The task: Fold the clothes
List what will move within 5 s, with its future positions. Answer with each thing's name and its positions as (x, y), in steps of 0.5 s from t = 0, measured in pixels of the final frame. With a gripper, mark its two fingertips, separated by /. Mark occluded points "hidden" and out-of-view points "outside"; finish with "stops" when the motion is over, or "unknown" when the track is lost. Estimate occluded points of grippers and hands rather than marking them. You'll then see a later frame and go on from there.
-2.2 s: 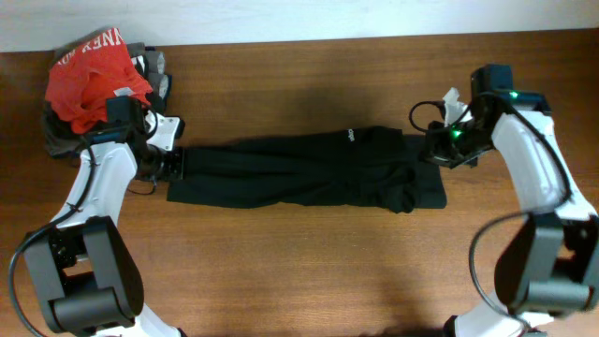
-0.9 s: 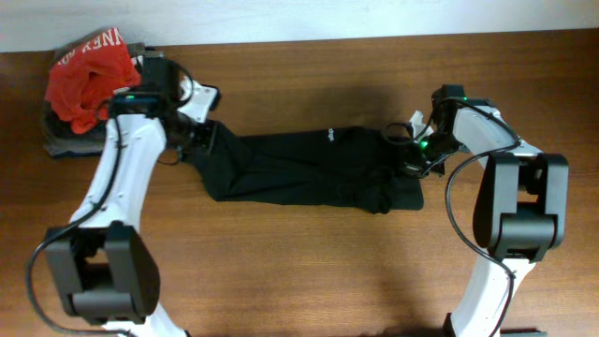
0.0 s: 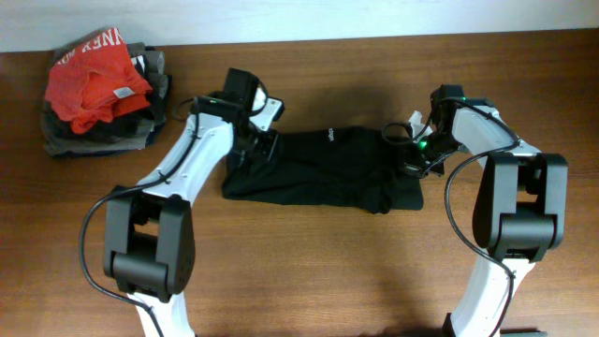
robot's left gripper: (271, 150)/(273, 150) (262, 155)/(300, 169) (279, 163)/(282, 165) (294, 179)/(294, 179) (295, 172)/(328, 182) (234, 146)/(271, 149) (215, 145)/(253, 149) stops
robot's right gripper: (395, 175)/(395, 175) (395, 175)/(395, 176) (395, 175)/(395, 175) (410, 174)/(410, 174) (411, 174)/(412, 174) (398, 166)/(420, 174) (389, 158)/(407, 165) (410, 162)/(428, 172) (398, 160)/(418, 167) (396, 171)/(397, 172) (417, 174)/(417, 174)

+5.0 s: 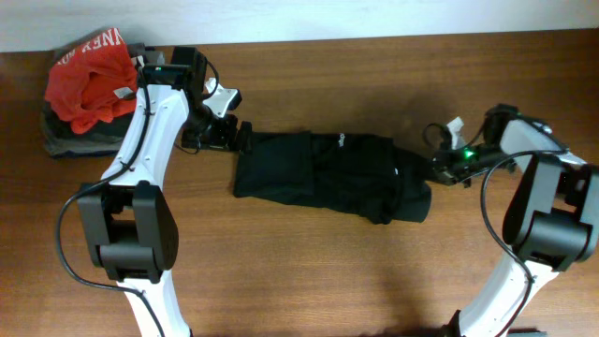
black garment: (333, 174) (361, 169) (341, 163) (313, 158) (309, 154) (308, 154) (298, 159) stops
robot's left gripper: (215, 146)/(252, 150) (215, 146)/(252, 150) (215, 141)/(252, 146) (214, 135)/(251, 141) (210, 138)/(247, 143) (159, 115)/(201, 114) (161, 114)/(203, 113) stops
robot's right gripper: (417, 174)/(417, 174) (437, 146)/(437, 146) (350, 128)/(350, 128) (286, 122)/(286, 122) (270, 118)/(270, 118) (262, 122)/(262, 122) (228, 136)/(251, 131) (271, 131)/(301, 130) (273, 162)/(304, 155) (273, 173)/(292, 166) (273, 173)/(273, 173)

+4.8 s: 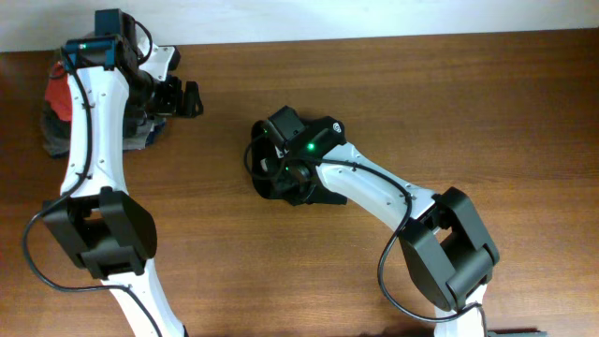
black garment: (301, 161) (301, 161) (301, 161) (301, 161) (301, 161) (301, 161) (301, 161) (303, 161) (322, 165) (322, 151) (278, 105)
robot's left gripper: (161, 111)/(203, 111) (161, 108)/(202, 108) (178, 105)/(219, 107) (209, 112)/(246, 117) (214, 115)/(250, 120) (225, 129)/(257, 136) (257, 153)/(285, 160) (269, 159)/(300, 161) (304, 170)/(305, 170) (305, 150)/(307, 150) (282, 95)/(284, 94)
robot's right gripper: (282, 171)/(282, 171) (264, 181)/(264, 181) (317, 127)/(318, 127) (320, 157)/(321, 157) (316, 159)/(324, 160) (342, 98)/(368, 101) (382, 95)/(409, 102) (384, 95)/(411, 103) (385, 96)/(413, 103) stops

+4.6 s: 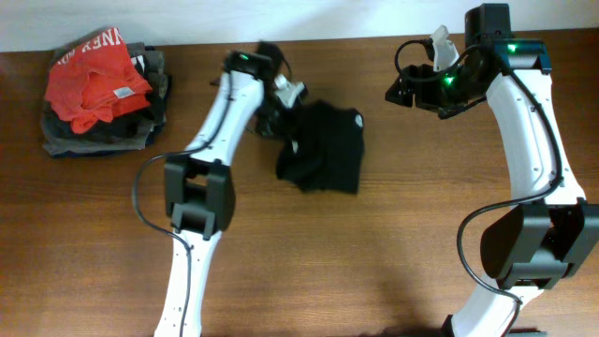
black garment: (321, 147) (267, 94) (213, 42) (139, 21) (98, 41) (97, 80) (93, 85) (92, 88) (93, 89) (98, 93) (99, 95)
robot's left gripper: (301, 135)/(303, 135) (280, 86)/(282, 85) (222, 13)/(224, 12) (121, 10)/(123, 8) (84, 34)/(86, 31) (82, 110)/(92, 99) (49, 123)/(91, 97) (11, 34)/(73, 31) (59, 65)/(106, 66) (77, 83)/(121, 83) (68, 79)/(114, 78)

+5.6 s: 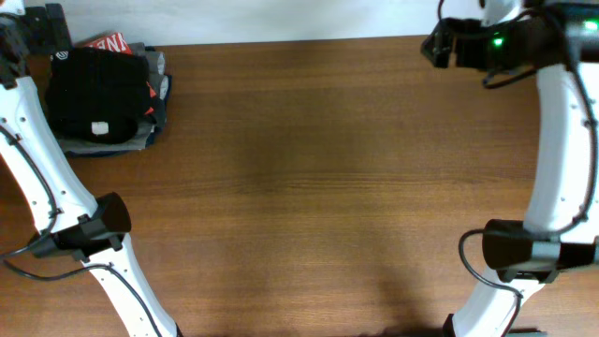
robot's left gripper: outside/(59, 26) (27, 42)/(86, 36) (30, 46)/(88, 41) (30, 46)/(88, 41) (31, 46)/(88, 41) (31, 46)/(89, 41) (31, 47)/(89, 41) (31, 47)/(88, 41) (31, 47)/(89, 41) (31, 47)/(89, 41) (85, 1)/(138, 3)
robot's right gripper: (422, 49)/(468, 54) (470, 36)/(536, 23) (478, 48)/(548, 30) (496, 38)/(573, 30) (459, 112)/(523, 104) (420, 194)/(471, 185) (412, 209)/(460, 198) stops

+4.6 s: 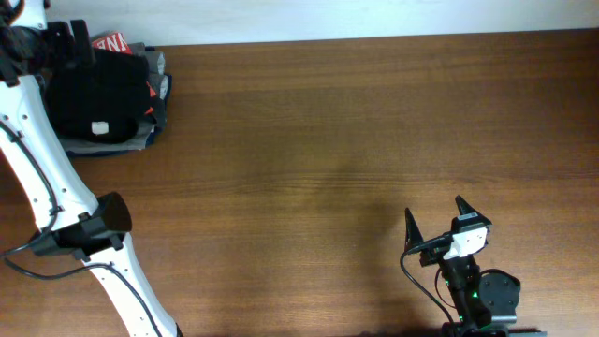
robot's left gripper: (36, 51)/(93, 45) outside (145, 53)/(197, 65) (155, 102)/(207, 117) (161, 164)/(214, 181) (162, 194)/(215, 207) (156, 204)/(210, 212) (149, 213)/(202, 216) stops

